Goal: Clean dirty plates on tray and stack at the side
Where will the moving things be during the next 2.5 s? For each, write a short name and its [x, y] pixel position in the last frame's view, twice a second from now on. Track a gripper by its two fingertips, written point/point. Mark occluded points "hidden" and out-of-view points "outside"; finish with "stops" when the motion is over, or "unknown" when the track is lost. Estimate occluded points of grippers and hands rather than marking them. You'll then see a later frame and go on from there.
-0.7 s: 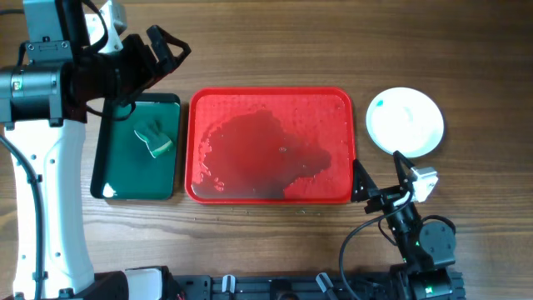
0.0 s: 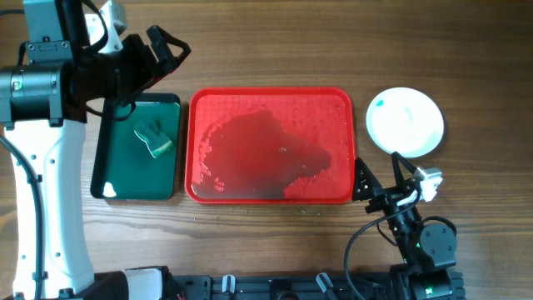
robot's left gripper: [153, 76]/[187, 50] [143, 104]/[189, 99] [141, 149]/[184, 150] [145, 154]/[189, 159] stops

